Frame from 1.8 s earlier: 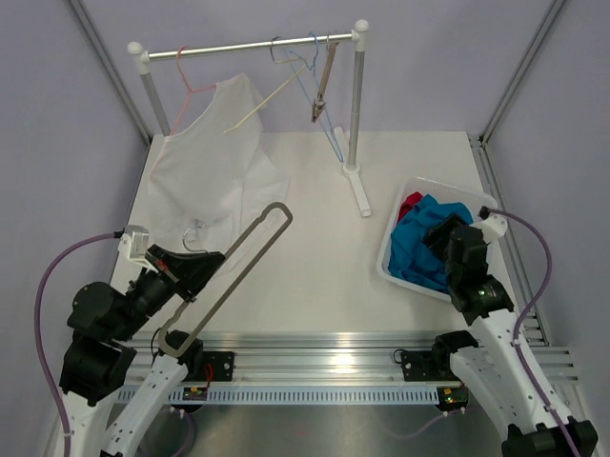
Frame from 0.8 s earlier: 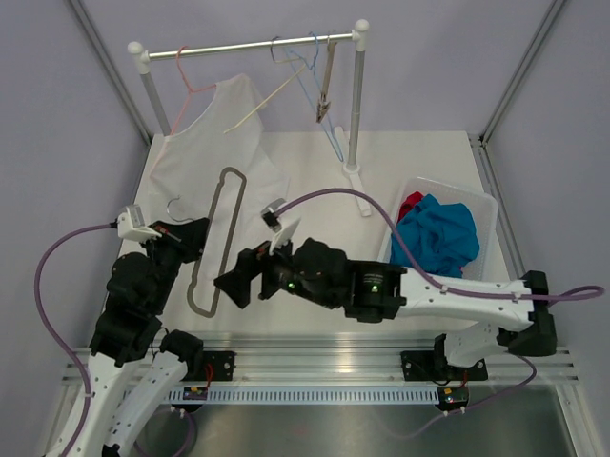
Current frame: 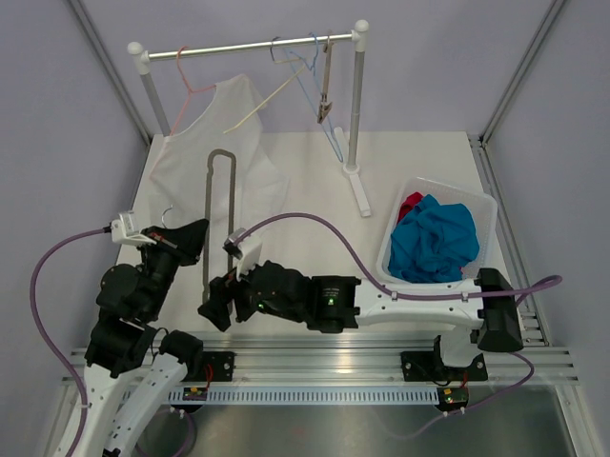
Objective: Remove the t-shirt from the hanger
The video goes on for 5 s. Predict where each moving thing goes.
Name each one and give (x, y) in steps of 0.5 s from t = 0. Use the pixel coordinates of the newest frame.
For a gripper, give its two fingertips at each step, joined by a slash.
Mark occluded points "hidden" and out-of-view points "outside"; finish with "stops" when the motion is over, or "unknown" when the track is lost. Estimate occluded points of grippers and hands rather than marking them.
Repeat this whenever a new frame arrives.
grey hanger: (217, 228) (231, 245) (236, 246) (248, 224) (246, 224) (216, 215) (211, 189) (224, 123) (235, 97) (242, 94) (243, 95)
robot's left gripper: (205, 219)/(205, 219) (219, 230)/(220, 230) (227, 237)/(231, 237) (226, 258)/(240, 268) (226, 267)/(226, 267) (198, 252)/(199, 252) (200, 216)/(201, 216) (217, 145)/(218, 145) (225, 112)/(226, 112) (231, 110)/(232, 110) (231, 114)/(234, 114)
robot's right gripper: (200, 307)/(224, 287) (235, 256)/(258, 248) (244, 234)/(245, 234) (253, 215)/(254, 216) (253, 215)/(255, 218) (274, 223)/(285, 228) (293, 228)/(306, 227) (302, 232)/(315, 228) (297, 235)/(312, 231) (292, 239)/(308, 234) (291, 240)/(307, 235)

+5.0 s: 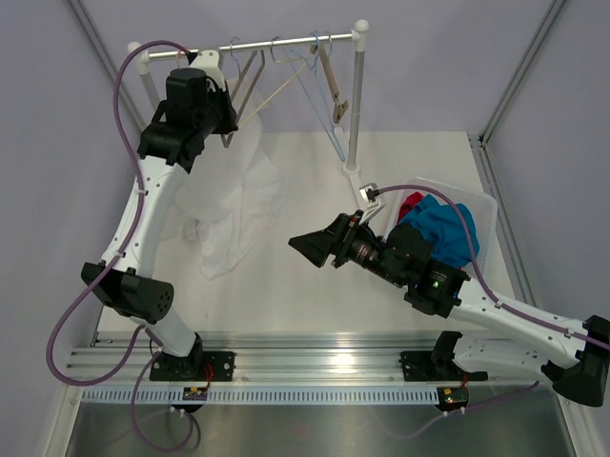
white t-shirt: (217, 176) (217, 176) (217, 176) (217, 176) (217, 175) (211, 163) (207, 199) (204, 221) (202, 230) (198, 218) (202, 231)
pink wire hanger: (193, 108) (193, 108) (193, 108) (191, 107) (179, 105) (165, 100) (161, 154) (158, 188) (157, 206) (160, 210) (162, 240)
robot's left gripper: (231, 114)/(234, 114) (190, 101)/(223, 97) (164, 112)/(188, 108) (183, 117)/(189, 116) (185, 115)/(186, 115) (171, 97)/(171, 97) (166, 150)/(166, 150) (161, 191)/(161, 191) (161, 189)/(162, 189) (163, 203)/(164, 203) (161, 258)/(161, 259)
robot's right gripper: (291, 240)/(307, 235) (289, 244)/(305, 239) (279, 257)/(294, 249) (272, 260)/(289, 250) (258, 268)/(276, 256) (249, 280)/(267, 267) (226, 287)/(247, 272) (187, 318)/(205, 297) (222, 357)/(222, 357) (237, 349)/(241, 344) (222, 317)/(245, 280)

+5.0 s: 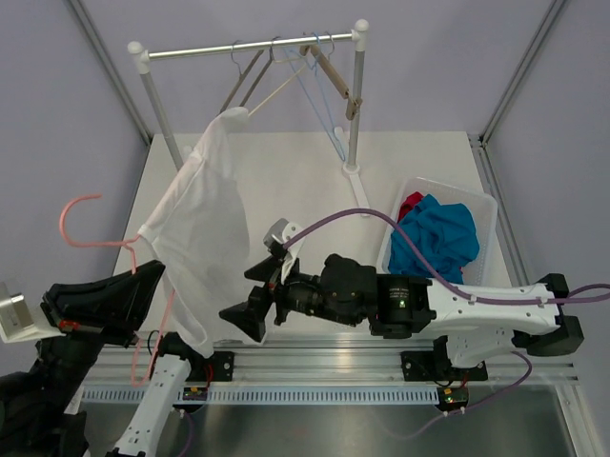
white t-shirt: (202, 232) (221, 253) (259, 231) (374, 176) (436, 120) (443, 175) (441, 204) (429, 224) stops
pink wire hanger: (162, 242) (174, 249) (184, 253) (198, 267) (199, 263) (204, 257) (198, 250) (182, 246) (187, 241) (194, 168) (198, 118)
robot's left gripper: (159, 261)/(159, 262) (163, 274)/(163, 274) (172, 273)/(173, 273) (194, 296)/(194, 296) (197, 283)/(197, 284) (200, 273)/(201, 273) (198, 265)/(198, 266) (184, 248)/(184, 248) (191, 243)/(191, 243) (199, 144)/(199, 144) (201, 109)/(201, 109)
robot's right gripper: (221, 310)/(244, 273) (204, 257)/(209, 251) (281, 209)/(281, 209) (389, 114)/(389, 114) outside (472, 58)/(472, 58) (487, 169)/(487, 169) (447, 230)/(462, 244) (444, 210)/(468, 227) (425, 217)/(449, 226) (415, 218)/(438, 224)

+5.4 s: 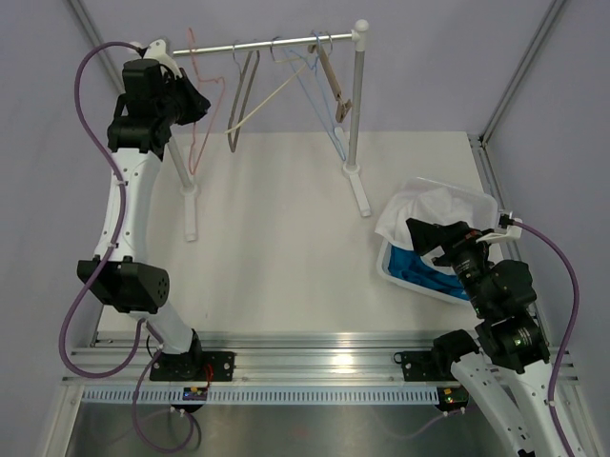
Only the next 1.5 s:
robot's left gripper: (207, 102)/(207, 102) (204, 130)/(218, 124) (172, 122)/(205, 110) (184, 203)/(214, 204)
robot's right gripper: (409, 219)/(432, 224) (406, 219)/(429, 223) (409, 216)/(430, 218) (414, 209)/(435, 209)

